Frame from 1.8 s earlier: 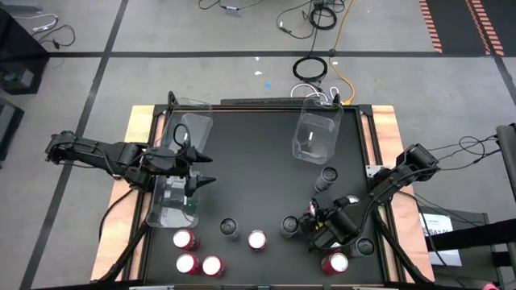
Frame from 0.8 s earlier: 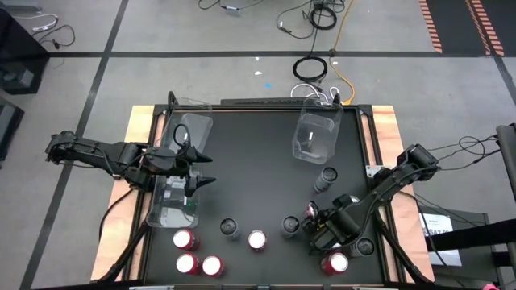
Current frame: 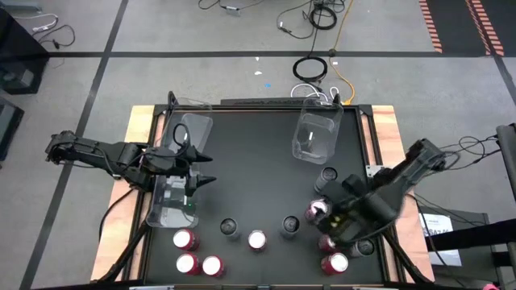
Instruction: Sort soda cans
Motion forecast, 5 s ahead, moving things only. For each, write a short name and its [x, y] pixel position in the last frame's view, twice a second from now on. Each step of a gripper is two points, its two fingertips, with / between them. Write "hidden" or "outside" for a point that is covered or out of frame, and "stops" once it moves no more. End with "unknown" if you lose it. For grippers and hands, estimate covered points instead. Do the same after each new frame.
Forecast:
clear plastic container: [186, 131] [186, 131] [186, 131] [186, 131] [186, 131] [186, 131] [186, 131] [186, 131] [185, 133] [189, 130] [201, 126]
robot's left gripper: [213, 160]/[217, 179] [214, 154]/[220, 169] [212, 149]/[224, 157] [209, 146]/[224, 152] [193, 135]/[210, 133] [199, 119]/[215, 120] [199, 126]/[215, 130] [203, 135]/[212, 136] [206, 134]/[206, 134] [209, 130]/[209, 130] [222, 120]/[222, 120]
robot's right gripper: [316, 205]/[331, 189] [335, 182]/[348, 167] [335, 182]/[348, 165] [336, 183]/[347, 165] [334, 184]/[346, 167] [333, 183]/[346, 168] [332, 183]/[345, 170] [331, 185]/[344, 172] stops

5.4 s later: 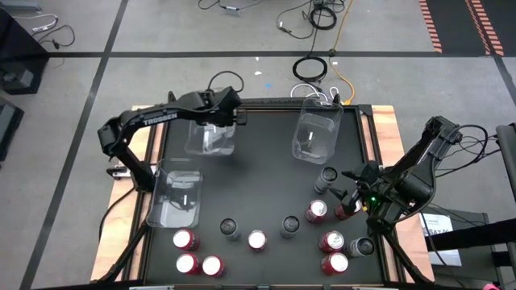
clear plastic container: [211, 124] [223, 125] [232, 137] [241, 152] [250, 167] [252, 170] stops
robot's left gripper: [232, 120]/[232, 120] [246, 126]/[246, 126] [257, 134]/[258, 134] [271, 166]/[271, 166] [271, 167]/[272, 167] [273, 168]/[274, 168] [275, 168]/[276, 168] [275, 168]/[277, 168] [273, 170]/[280, 170] [271, 156]/[279, 158] [242, 161]/[249, 165]

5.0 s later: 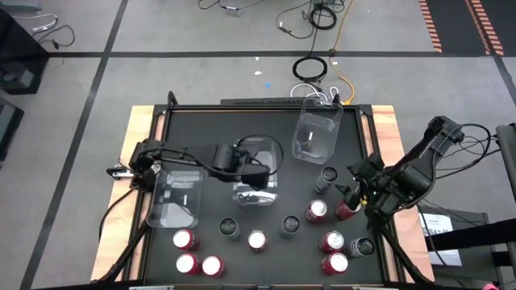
clear plastic container: [175, 194] [175, 194] [175, 194] [175, 194] [174, 194] [171, 195] [172, 195] [171, 195] [173, 195] [180, 192] [195, 174]
robot's left gripper: [240, 161]/[247, 166] [202, 167]/[209, 171] [184, 164]/[191, 165] [192, 173]/[200, 174] [196, 185]/[204, 186] [202, 193]/[208, 193] [202, 185]/[207, 185] [196, 182]/[201, 182] [196, 189]/[201, 189] [203, 183]/[203, 183] [214, 160]/[214, 160]

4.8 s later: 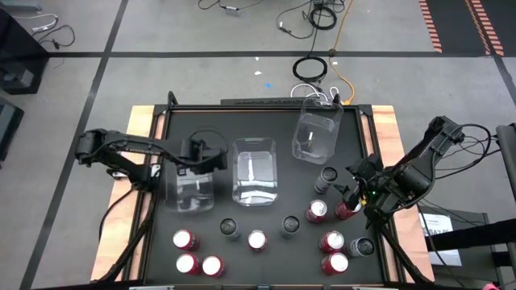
clear plastic container: [189, 179] [203, 166] [207, 168] stops
robot's left gripper: [209, 168]/[210, 167] [224, 158]/[225, 158] [229, 161]/[230, 161] [229, 163]/[231, 162] [227, 155]/[229, 155] [215, 137]/[218, 138] [213, 136]/[215, 137] [215, 135]/[218, 136] [217, 131]/[219, 133] [200, 124]/[202, 127] [193, 127]/[195, 129]
robot's right gripper: [334, 185]/[346, 169] [335, 184]/[347, 168] [335, 184]/[347, 168] [335, 184]/[347, 168] [335, 185]/[346, 169] [330, 184]/[342, 171] [336, 149]/[354, 147] [344, 128]/[361, 126] [320, 136]/[335, 129] [316, 152]/[333, 146] [321, 169]/[340, 164]

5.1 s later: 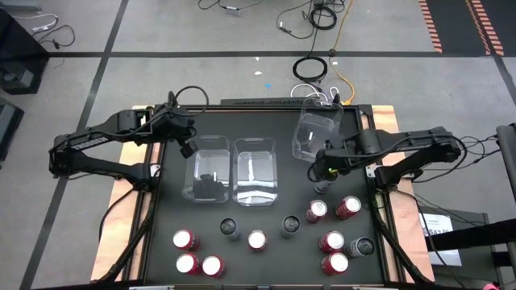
slim silver can: [325, 180] [325, 180] [325, 180] [319, 175] [293, 154] [267, 132] [259, 139] [250, 145] [244, 151] stops
robot's left gripper: [193, 127]/[195, 130] [196, 129]/[197, 132] [196, 129]/[197, 132] [196, 129]/[197, 131] [196, 129]/[197, 131] [195, 129]/[196, 131] [194, 130]/[195, 133] [193, 138]/[194, 140] stops
robot's right gripper: [322, 173]/[340, 167] [321, 180]/[338, 175] [320, 180]/[336, 176] [319, 176]/[331, 173] [313, 148]/[324, 143] [265, 135]/[275, 126] [248, 146]/[256, 137] [241, 150]/[250, 141] stops

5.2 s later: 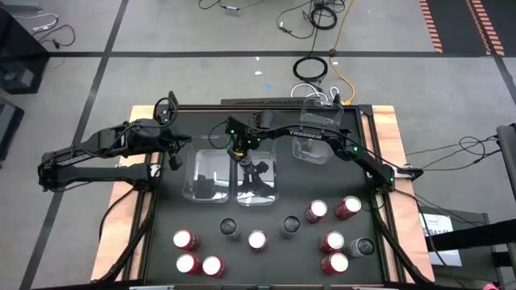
clear plastic container: [317, 131] [317, 131] [317, 131] [317, 131] [317, 131] [317, 131] [317, 131] [316, 135] [311, 147] [307, 158] [305, 164]
robot's right gripper: [239, 151]/[250, 142] [237, 151]/[251, 140] [240, 138]/[255, 126] [273, 132]/[289, 117] [305, 138]/[324, 130] [323, 133]/[342, 134] [325, 140]/[341, 141] [332, 146]/[335, 146] [329, 157]/[329, 157] [325, 169]/[325, 169] [323, 174]/[323, 174]

